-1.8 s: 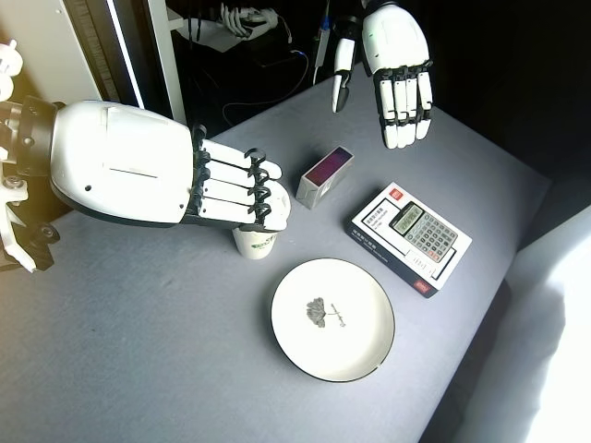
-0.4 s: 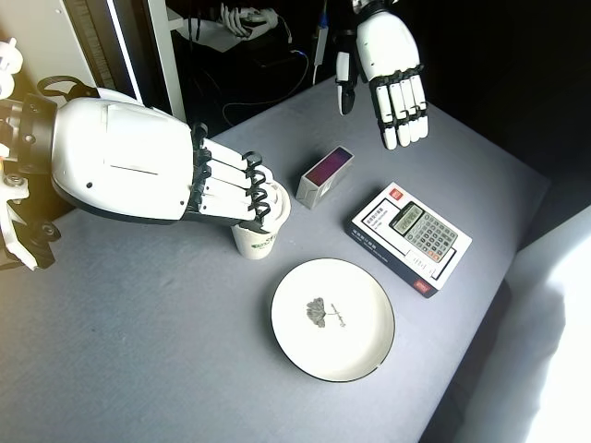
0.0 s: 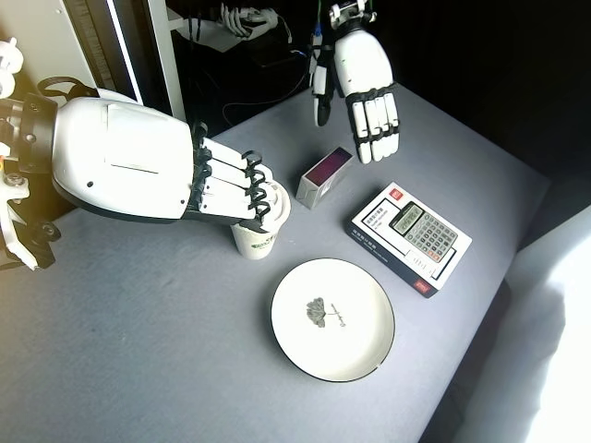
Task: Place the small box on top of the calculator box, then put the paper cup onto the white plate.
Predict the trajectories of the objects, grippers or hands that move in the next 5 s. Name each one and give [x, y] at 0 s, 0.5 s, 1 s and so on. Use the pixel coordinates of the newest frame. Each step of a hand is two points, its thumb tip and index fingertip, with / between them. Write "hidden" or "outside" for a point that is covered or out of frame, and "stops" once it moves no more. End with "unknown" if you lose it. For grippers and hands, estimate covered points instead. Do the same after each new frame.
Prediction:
small purple and white box: [324, 177] [324, 177] [324, 177] [321, 174] [316, 170] [322, 171] [347, 178] [372, 196] [399, 212] [406, 213] [409, 214]
right robot hand: [319, 126]/[366, 162] [310, 138]/[355, 177] [312, 148]/[349, 186] [318, 155]/[341, 193] [322, 156]/[333, 188] [329, 157]/[337, 185] [354, 161]/[363, 192] [380, 176]/[389, 206] [403, 195]/[414, 223] [409, 196]/[421, 224] [409, 197]/[426, 225]

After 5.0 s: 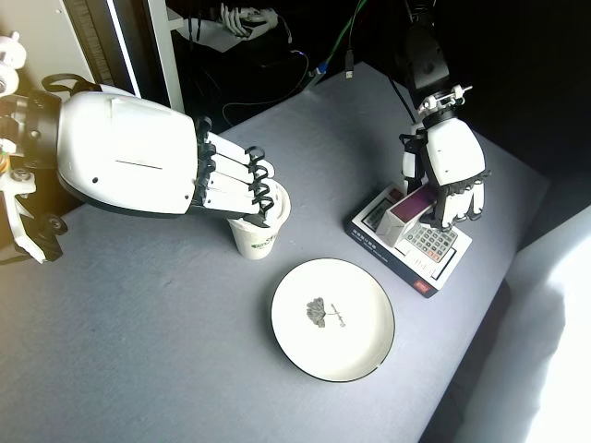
white lidded paper cup: [257, 218] [257, 218] [257, 218] [257, 218] [257, 218] [257, 218] [257, 218] [257, 218] [257, 218] [254, 216] [271, 214]
left robot hand: [203, 146]/[273, 174] [225, 146]/[286, 170] [251, 156]/[310, 170] [272, 164]/[329, 171] [267, 166]/[322, 174] [263, 175]/[315, 186] [260, 182]/[316, 195] [256, 185]/[318, 197] [242, 190]/[310, 194] [232, 194]/[295, 194] [247, 190]/[310, 190]
right robot hand: [409, 197]/[426, 225] [392, 208]/[436, 247] [369, 177]/[436, 226] [345, 146]/[425, 202] [318, 114]/[380, 171] [313, 109]/[371, 165] [312, 111]/[368, 165] [315, 112]/[372, 165] [320, 114]/[375, 165] [324, 116]/[377, 165] [327, 117]/[380, 166]

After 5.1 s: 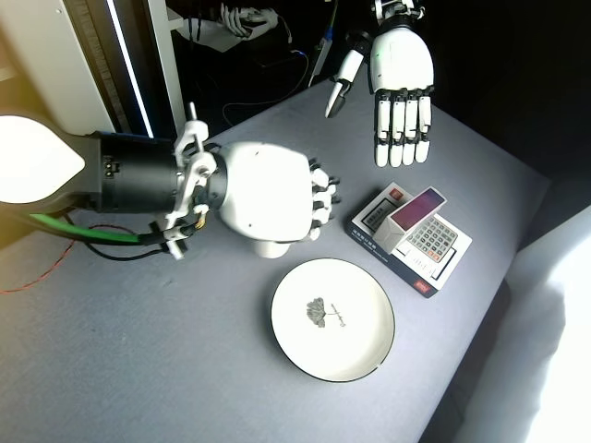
white lidded paper cup: [276, 213] [341, 254] [350, 286] [354, 294] [356, 293] stops
left robot hand: [251, 189]/[315, 189] [312, 232]/[385, 234] [316, 264]/[404, 269] [315, 280]/[408, 297] [315, 278]/[413, 297] [324, 275]/[424, 308] [330, 274]/[427, 304] [321, 256]/[418, 280] [278, 219]/[374, 238] [224, 203]/[286, 221] [214, 185]/[250, 207]
right robot hand: [328, 117]/[381, 166] [329, 118]/[380, 166] [331, 119]/[380, 166] [331, 119]/[381, 167] [331, 119]/[381, 166] [331, 119]/[381, 167] [331, 119]/[381, 167] [331, 119]/[381, 167] [333, 120]/[380, 166] [345, 123]/[369, 154] [355, 125]/[371, 138]

